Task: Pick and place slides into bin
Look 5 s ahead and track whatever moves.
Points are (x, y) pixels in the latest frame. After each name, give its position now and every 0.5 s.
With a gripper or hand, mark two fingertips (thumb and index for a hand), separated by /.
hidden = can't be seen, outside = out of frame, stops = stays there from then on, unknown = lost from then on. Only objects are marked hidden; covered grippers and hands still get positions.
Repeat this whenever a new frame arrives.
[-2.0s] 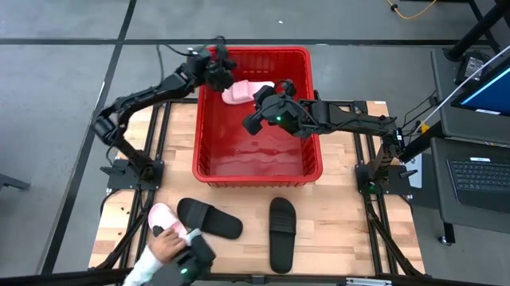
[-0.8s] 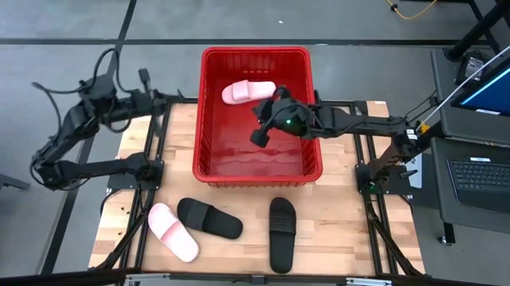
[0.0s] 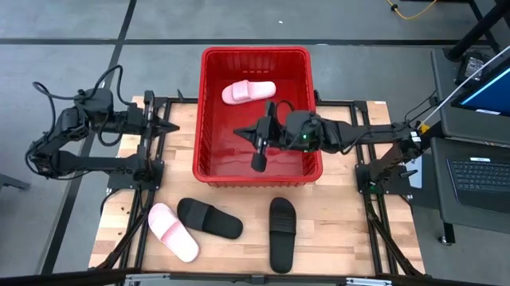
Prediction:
robot's left gripper: (181, 129)/(181, 129) (175, 157)/(175, 157) (188, 169)/(188, 169) (185, 178)/(185, 178) (176, 195)/(176, 195) (166, 208)/(166, 208) (163, 209)/(163, 210) (161, 208)/(165, 213) (159, 214)/(163, 218) (158, 216)/(161, 220) (159, 209)/(162, 214)
robot's right gripper: (233, 133)/(233, 132) (238, 154)/(239, 154) (241, 157)/(241, 156) (244, 159)/(245, 159) (246, 161)/(246, 161) (246, 162)/(246, 162) (245, 164)/(245, 164) (245, 165)/(245, 164) (245, 169)/(245, 169) stops

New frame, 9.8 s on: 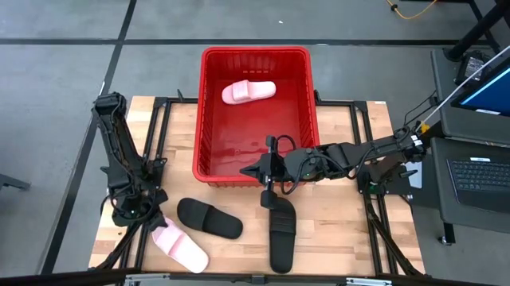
pink slide sandal: (180, 245) (180, 245) (180, 245) (180, 245) (182, 248) (183, 251) (186, 254) (189, 256) stops
robot's left gripper: (167, 226)/(167, 226) (166, 226)/(166, 226) (172, 223)/(173, 225) (167, 220)/(169, 224) (165, 226)/(168, 230) (166, 229)/(168, 233) (170, 237)/(172, 240) (174, 237)/(176, 240) (175, 237)/(178, 240) (177, 239)/(179, 242) (180, 243)/(181, 245)

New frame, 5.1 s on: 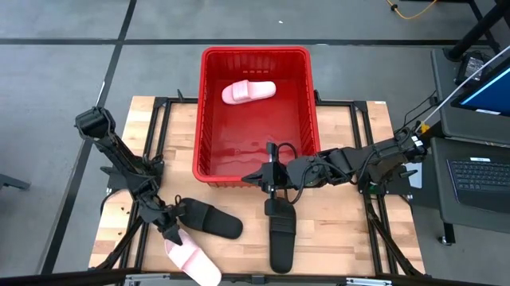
pink slide sandal: (193, 257) (194, 257) (194, 257) (202, 247) (219, 230) (232, 219) (232, 184) (230, 156) (233, 149) (236, 148) (240, 146)
robot's left gripper: (180, 243)/(181, 245) (182, 242)/(182, 243) (183, 242)/(183, 242) (188, 240)/(188, 240) (201, 229)/(201, 229) (209, 219)/(209, 219) (209, 186)/(209, 186) (205, 161)/(205, 161) (210, 153)/(210, 153) (213, 148)/(213, 148) (218, 145)/(218, 145)
robot's right gripper: (242, 181)/(242, 180) (242, 181)/(242, 180) (242, 181)/(242, 180) (244, 181)/(244, 181) (244, 181)/(244, 181) (244, 181)/(244, 181) (243, 179)/(243, 178) (243, 173)/(243, 172) (242, 155)/(242, 155) (242, 146)/(242, 145) (246, 150)/(244, 146)

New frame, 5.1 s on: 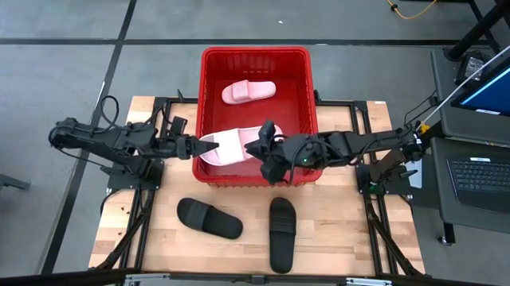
pink slide sandal: (241, 145) (246, 148) (249, 148) (250, 151) (251, 151) (251, 151) (255, 147) (261, 143) (257, 122) (252, 116) (251, 113)
robot's left gripper: (218, 145)/(218, 145) (224, 146)/(224, 146) (226, 146)/(226, 146) (228, 148)/(228, 148) (227, 148)/(227, 148) (227, 148)/(227, 148) (227, 144)/(227, 145) (225, 128)/(225, 130) (213, 119)/(213, 119) (210, 110)/(210, 110) (204, 100)/(204, 100)
robot's right gripper: (246, 150)/(245, 146) (249, 148)/(246, 143) (247, 156)/(243, 151) (243, 156)/(240, 151) (244, 150)/(243, 146) (244, 148)/(244, 148) (247, 142)/(247, 142) (255, 138)/(255, 137) (251, 116)/(251, 115) (245, 108)/(245, 108) (244, 106)/(244, 105)

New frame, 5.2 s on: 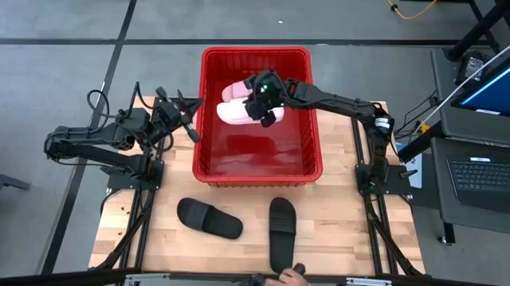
hand on the right: (268, 284)/(266, 280) (263, 275)/(262, 270) (259, 266)/(258, 259) (257, 255)/(258, 249) (261, 249)/(262, 243) (264, 246)/(262, 241) (264, 242)/(262, 237) (269, 238)/(267, 232) (269, 241)/(268, 235) (268, 243)/(269, 237) (267, 245)/(270, 240)
robot's left gripper: (203, 99)/(203, 99) (200, 95)/(200, 95) (194, 91)/(194, 91) (192, 90)/(192, 90) (191, 89)/(191, 89) (192, 89)/(192, 89) (194, 90)/(194, 90) stops
robot's right gripper: (243, 104)/(243, 103) (245, 103)/(245, 102) (244, 107)/(244, 106) (243, 104)/(242, 104) (246, 101)/(246, 101) (246, 104)/(246, 103) (246, 99)/(246, 99) (251, 98)/(250, 97) (254, 97)/(252, 94) (257, 93)/(255, 89) (254, 92)/(251, 88)

